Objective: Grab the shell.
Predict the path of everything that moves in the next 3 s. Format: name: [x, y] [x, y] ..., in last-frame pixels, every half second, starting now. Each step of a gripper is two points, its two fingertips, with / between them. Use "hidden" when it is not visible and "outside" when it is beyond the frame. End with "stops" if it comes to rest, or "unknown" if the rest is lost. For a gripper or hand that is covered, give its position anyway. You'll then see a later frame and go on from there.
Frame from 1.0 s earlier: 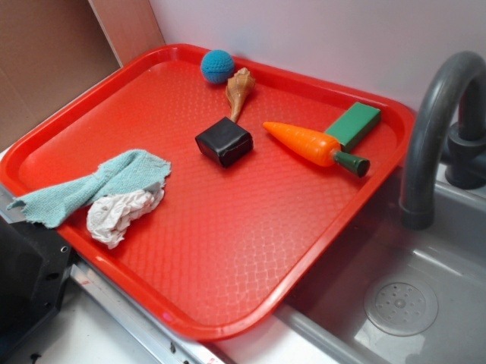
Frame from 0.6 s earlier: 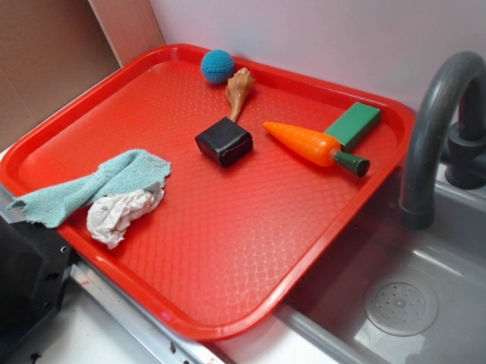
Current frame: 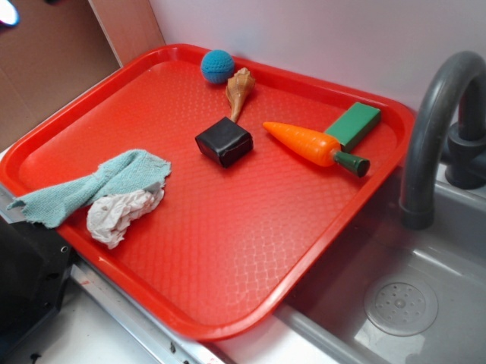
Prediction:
tan conch shell: [239, 91] [239, 91] [239, 91] [239, 91] [241, 91] [243, 88] [226, 77]
robot's right gripper: [24, 26]/outside [123, 53]/[180, 29] [185, 75]/[241, 59] [211, 91]/[264, 81] [220, 99]/[271, 93] [232, 96]/[269, 94] [225, 93]/[259, 90]

